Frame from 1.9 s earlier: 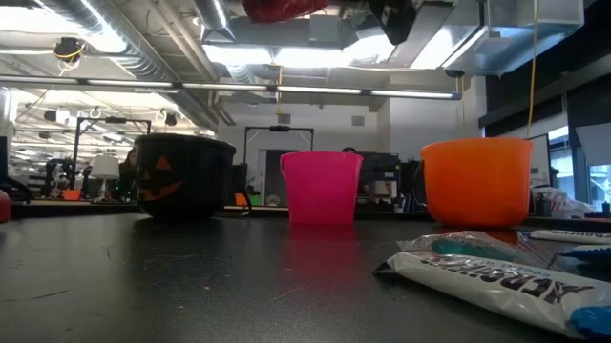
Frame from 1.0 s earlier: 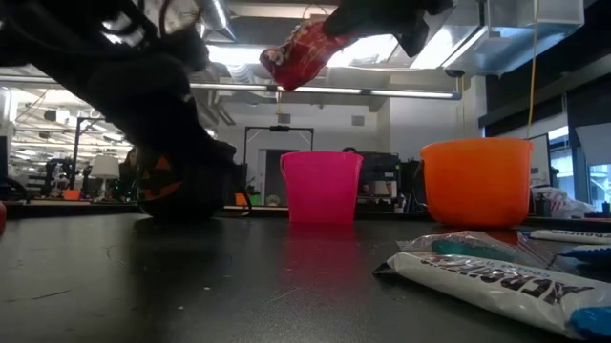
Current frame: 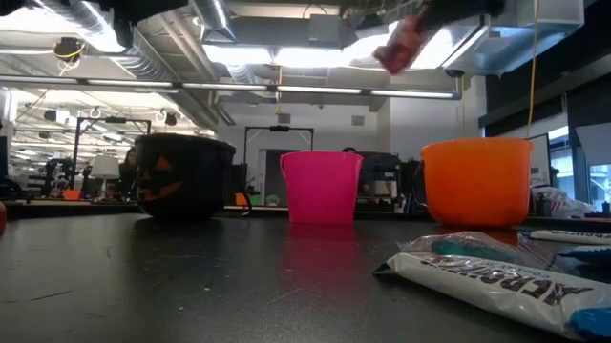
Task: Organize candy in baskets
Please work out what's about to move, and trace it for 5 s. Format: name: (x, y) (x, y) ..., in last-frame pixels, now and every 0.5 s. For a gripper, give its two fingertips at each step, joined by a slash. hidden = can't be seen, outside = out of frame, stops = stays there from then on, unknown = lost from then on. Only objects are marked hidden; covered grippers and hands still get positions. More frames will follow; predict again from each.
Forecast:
white Hershey's bar: (600, 257) (600, 257) (600, 257) (600, 257) (603, 258) (605, 258) (605, 258) (605, 258) (604, 258) (600, 255) (544, 219)
teal candy in clear wrapper: (475, 251) (475, 251) (475, 251) (475, 251) (483, 252) (488, 253) stops
white Hershey's bar: (504, 291) (504, 291) (504, 291) (504, 291) (513, 293) (518, 294) stops
left gripper: (188, 2)/(175, 0) (127, 77)/(115, 73) (66, 151)/(56, 147) (8, 219)/(0, 213) (3, 206)/(0, 199) (26, 199)/(8, 196) (97, 177)/(58, 175) (176, 117)/(156, 101) (240, 69)/(236, 42) (244, 68)/(239, 39) (245, 67)/(241, 36)
right gripper: (418, 30)/(416, 22) (438, 56)/(439, 49) (458, 83)/(462, 76) (477, 108)/(483, 101) (476, 108)/(482, 101) (461, 102)/(467, 96) (467, 111)/(477, 105) (535, 151)/(551, 147) (592, 191)/(609, 190) (605, 229)/(609, 234) (566, 215)/(571, 227)

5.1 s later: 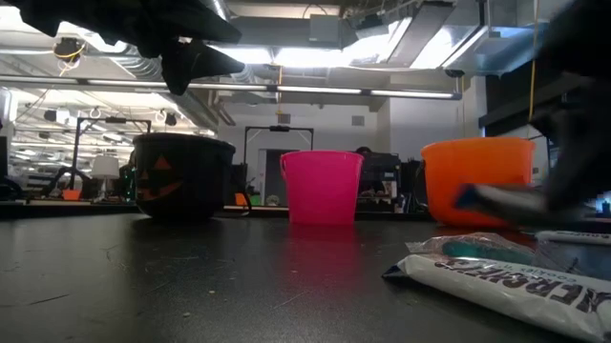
white Hershey's bar: (520, 205) (357, 110) (317, 79) (298, 77) (270, 90) (262, 98) (230, 91) (195, 101) hidden hidden hidden
left gripper: (245, 67)/(241, 35) (246, 63)/(239, 40) (267, 59)/(264, 53) (281, 62)/(280, 53) (282, 88)/(279, 71) (279, 93)/(277, 81) (254, 99)/(250, 89) (205, 86)/(200, 63) (198, 116)/(191, 105) (200, 80)/(196, 71) (206, 30)/(199, 10)
right gripper: (546, 200)/(554, 213) (368, 100)/(372, 110) (324, 69)/(328, 74) (301, 61)/(306, 68) (276, 69)/(282, 78) (271, 75)/(276, 82) (296, 49)/(294, 33) (307, 49)/(304, 23) (318, 39)/(313, 10) (375, 103)/(374, 84) (555, 192)/(565, 187)

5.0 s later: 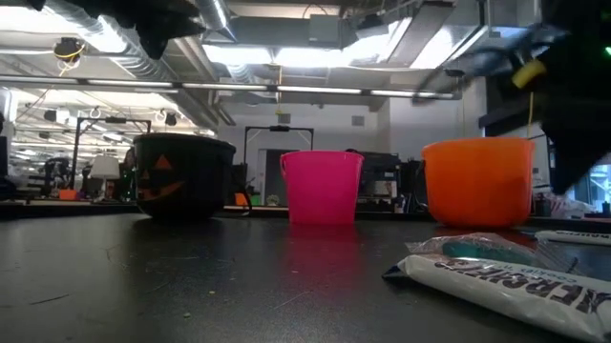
white Hershey's bar: (579, 238) (575, 238) (575, 239) (574, 239) (563, 239) (513, 241) (503, 241) (501, 241) (484, 238) (447, 229) (395, 190)
teal candy in clear wrapper: (488, 253) (488, 253) (488, 253) (488, 253) (486, 253) (477, 251) stops
white Hershey's bar: (518, 294) (518, 294) (518, 294) (518, 294) (517, 294) (508, 292) stops
left gripper: (206, 30)/(199, 10) (209, 23)/(200, 3) (215, 26)/(208, 3) (225, 34)/(218, 11) (243, 49)/(239, 26) (262, 66)/(258, 42) (267, 70)/(263, 46) stops
right gripper: (555, 192)/(565, 187) (566, 223)/(586, 223) (557, 224)/(572, 224) (558, 243)/(569, 250) (540, 236)/(546, 242) (473, 195)/(479, 202) (477, 204)/(484, 210) (491, 230)/(503, 238) (477, 229)/(488, 239) (442, 217)/(449, 225) (392, 177)/(399, 184)

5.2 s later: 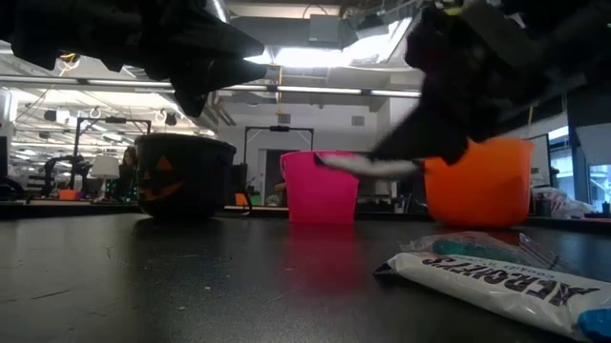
white Hershey's bar: (369, 167) (330, 112) (317, 63) (306, 41) (297, 39) (283, 62) (238, 84) (194, 59) (169, 59) hidden hidden
left gripper: (267, 71)/(264, 49) (264, 57)/(256, 42) (262, 30)/(266, 17) (262, 24)/(269, 10) (263, 32)/(268, 17) (261, 41)/(264, 31) (241, 46)/(244, 38) (200, 34)/(197, 16) (178, 41)/(166, 5) (183, 52)/(170, 19) (191, 64)/(183, 50)
right gripper: (368, 153)/(376, 159) (331, 103)/(340, 108) (318, 51)/(336, 61) (304, 26)/(334, 40) (294, 22)/(336, 40) (309, 32)/(340, 41) (330, 39)/(326, 20) (335, 35)/(332, 15) (335, 36)/(332, 16) (352, 59)/(352, 46) (396, 112)/(403, 116)

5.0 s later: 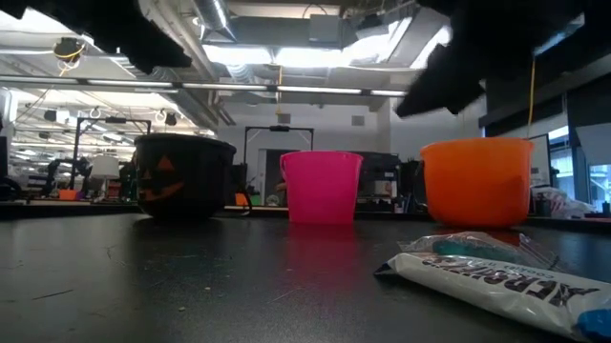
teal candy in clear wrapper: (475, 251) (464, 246) (453, 242) (397, 173) (341, 105) (336, 119) hidden hidden hidden hidden hidden
white Hershey's bar: (506, 292) (501, 292) (495, 293) (495, 293) (495, 293) (495, 293) (495, 293) (495, 293) (495, 293) (495, 290) (491, 277)
left gripper: (191, 64)/(183, 50) (212, 73)/(209, 62) (233, 82)/(235, 73) (235, 90)/(234, 80) (238, 98)/(234, 86) (237, 99)/(233, 86) (237, 100)/(233, 86) (238, 99)/(235, 85) (241, 93)/(238, 79) stops
right gripper: (396, 112)/(403, 116) (421, 172)/(443, 188) (447, 232)/(483, 260) (392, 168)/(409, 188) (338, 105)/(335, 116) (334, 80)/(329, 127) (327, 66)/(324, 74) (334, 59)/(337, 22) (392, 100)/(433, 78) (419, 231)/(542, 254) (401, 231)/(482, 270)

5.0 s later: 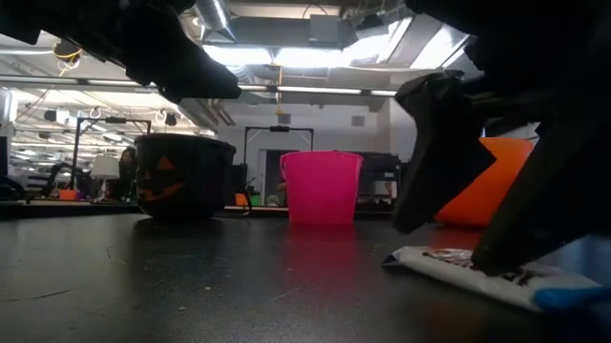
white Hershey's bar: (491, 277) (443, 245) (435, 243) (435, 236) (432, 202) (399, 108) (379, 63) (352, 39) (322, 30) (292, 21) (291, 14)
left gripper: (240, 94)/(238, 80) (240, 95)/(237, 81) (240, 95)/(237, 81) (240, 95)/(237, 81) (239, 97)/(237, 82) (239, 103)/(236, 90) (254, 78)/(250, 62) (262, 62)/(263, 41) (267, 50)/(274, 24) (271, 38)/(285, 8) (301, 62)/(300, 46)
right gripper: (401, 231)/(482, 270) (410, 200)/(449, 231) (427, 216)/(467, 244) (432, 224)/(450, 243) (426, 176)/(438, 183) (395, 53)/(409, 59) (375, 15)/(388, 20) (351, 0)/(364, 3) (325, 0)/(338, 1) (300, 0)/(311, 0) (298, 0)/(309, 0)

